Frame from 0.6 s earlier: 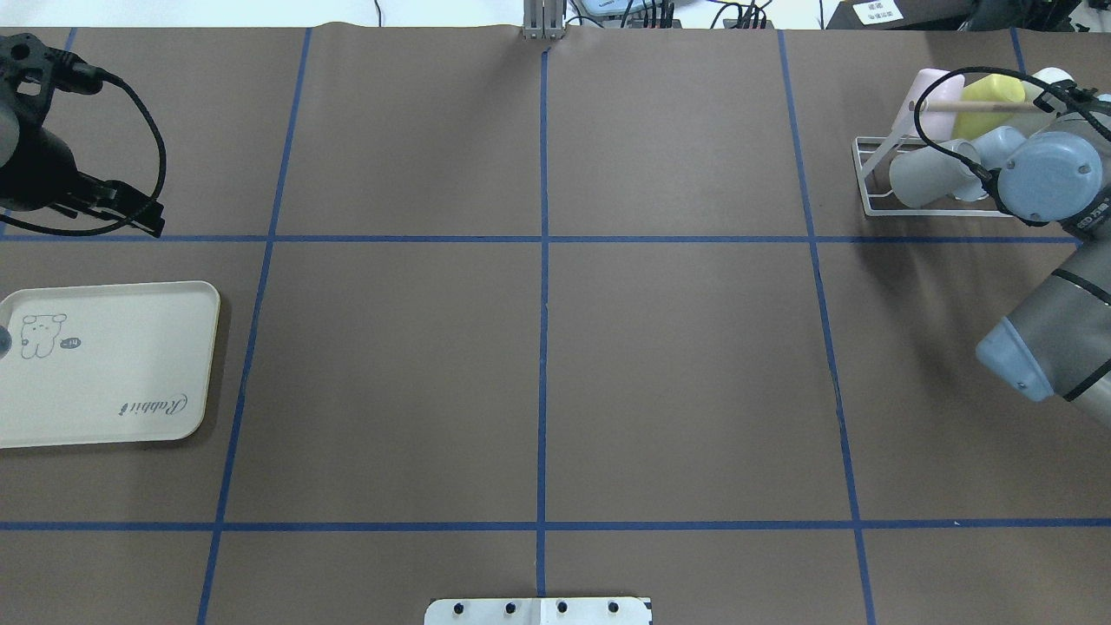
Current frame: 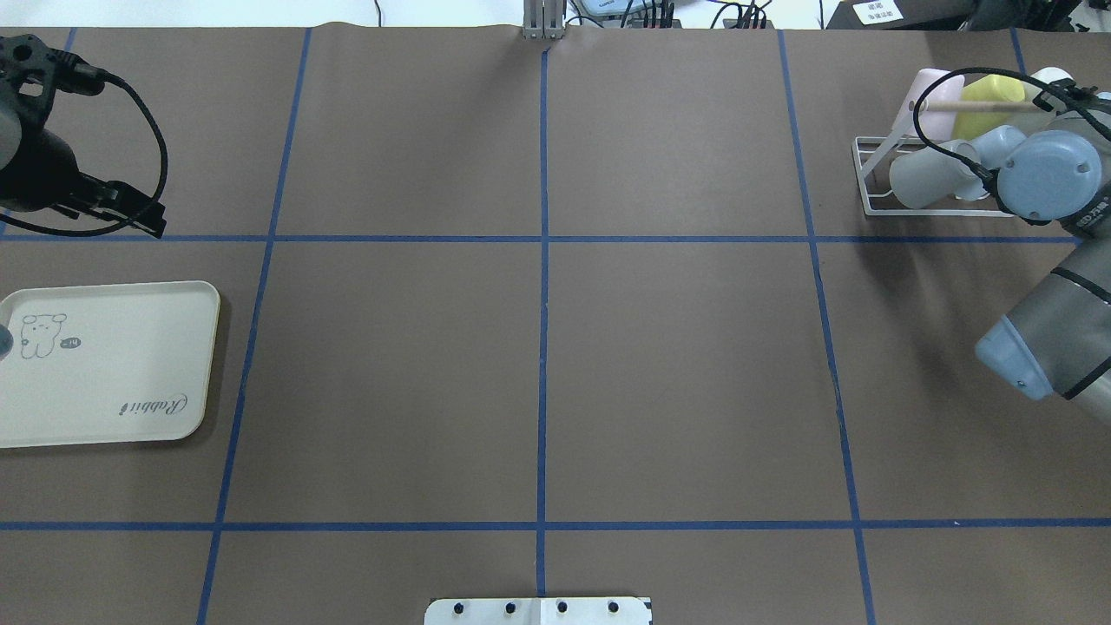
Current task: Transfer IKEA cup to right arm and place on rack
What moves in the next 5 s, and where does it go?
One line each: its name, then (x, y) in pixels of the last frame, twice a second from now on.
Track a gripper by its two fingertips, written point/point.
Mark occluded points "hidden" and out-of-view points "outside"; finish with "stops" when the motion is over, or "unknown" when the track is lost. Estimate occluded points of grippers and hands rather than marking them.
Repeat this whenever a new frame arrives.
robot's left gripper: (79, 210)/(156, 228) (83, 209)/(161, 226) (84, 209)/(162, 226) (83, 211)/(161, 227) (82, 212)/(161, 228) (82, 212)/(161, 228) (83, 212)/(161, 228) (83, 212)/(161, 228) (80, 211)/(158, 228) (16, 213)/(95, 239) outside
robot's right gripper: outside/(1095, 93) outside/(1105, 82) outside outside/(1106, 75) outside/(1101, 79) outside/(1094, 81) outside/(1078, 76) outside/(1074, 65) outside outside outside

